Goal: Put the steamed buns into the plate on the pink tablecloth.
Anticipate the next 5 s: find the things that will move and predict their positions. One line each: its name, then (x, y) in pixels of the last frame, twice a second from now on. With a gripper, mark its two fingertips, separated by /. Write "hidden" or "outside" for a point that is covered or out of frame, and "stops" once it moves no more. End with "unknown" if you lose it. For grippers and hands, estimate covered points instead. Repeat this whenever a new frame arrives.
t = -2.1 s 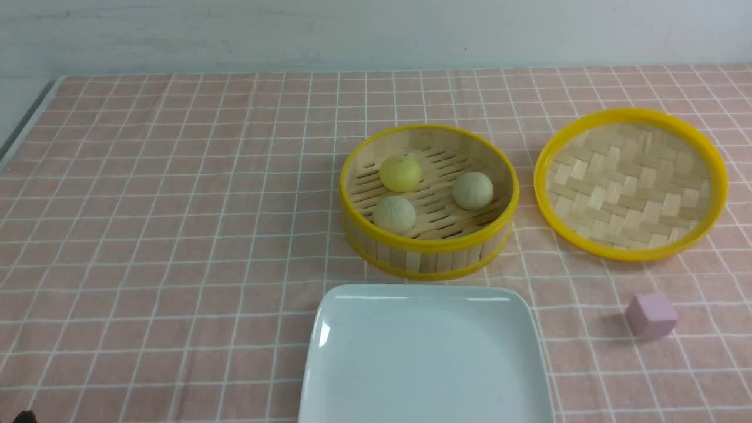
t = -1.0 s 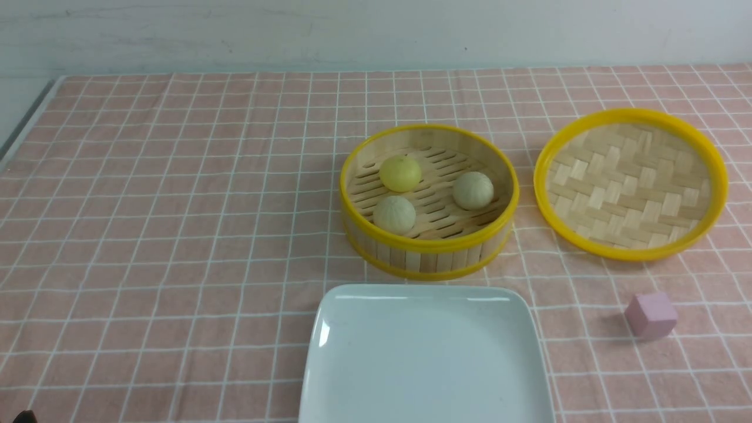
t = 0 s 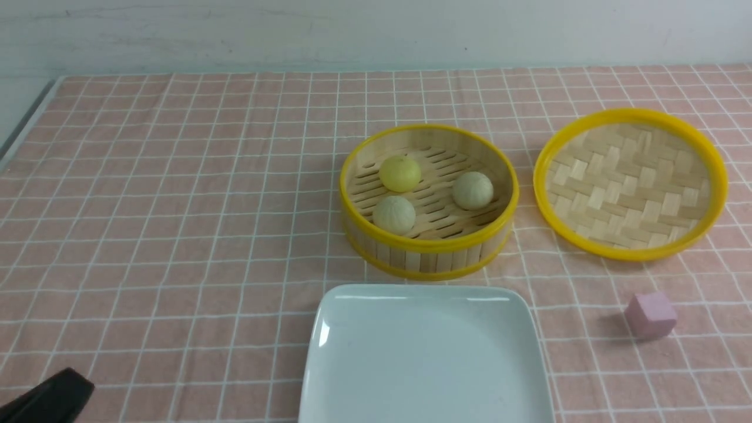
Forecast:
white steamed bun: (472, 190) (472, 190) (472, 190) (472, 190) (509, 167) (509, 239) (500, 335) (498, 354) stops
white steamed bun: (395, 215) (395, 215) (395, 215) (395, 215) (395, 215) (395, 215) (395, 215) (395, 215) (395, 215) (395, 200) (397, 125)
robot's left gripper: (83, 392)/(86, 385) outside outside outside outside outside outside (181, 287)/(182, 287) (377, 199)/(389, 197) (381, 201)/(408, 204) (397, 112)/(400, 112)
robot's right gripper: outside (663, 335)/(664, 335) (492, 221)/(501, 220) (462, 178)/(491, 171) (495, 171)/(498, 171) (509, 325)/(512, 323) (486, 338)/(520, 320) (727, 313)/(727, 313) outside outside outside

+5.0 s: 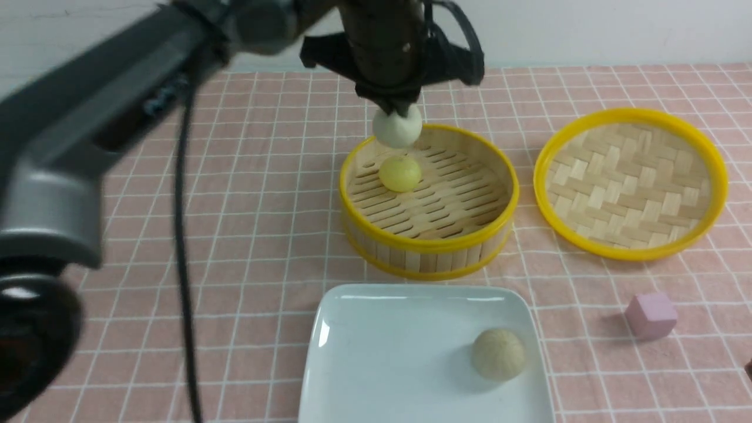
white steamed bun: (397, 125) (384, 247) (399, 331) stops
yellow steamed bun: (401, 173) hidden hidden (400, 174) (400, 175) (367, 188) (352, 239) (412, 310) (436, 368) (440, 380) (443, 392)
robot's left gripper: (397, 112)/(400, 112) (400, 308)/(406, 309) (395, 257)/(435, 260) (409, 130)/(414, 129) (389, 171)/(424, 172) (374, 103)/(376, 104) (347, 306)/(349, 306) (444, 291)/(446, 292) (428, 354)/(447, 360) (428, 315)/(473, 331) (438, 286)/(455, 293)
robot's right gripper: outside outside (751, 375)/outside (749, 372)/outside (748, 371)/outside (747, 370)/outside (742, 364)/(749, 358) (739, 363)/(748, 355) (738, 362)/(747, 353) outside outside

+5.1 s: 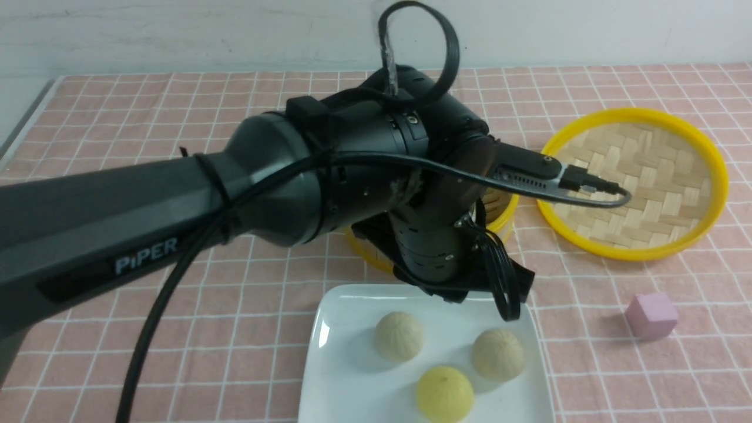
robot's left gripper: (439, 286)/(454, 292) (434, 280)/(449, 287) (427, 264)/(438, 268) (346, 167)/(346, 167) (321, 259)/(321, 259) (316, 319)/(317, 319) (195, 307)/(198, 308) (11, 399)/(16, 397) outside outside outside

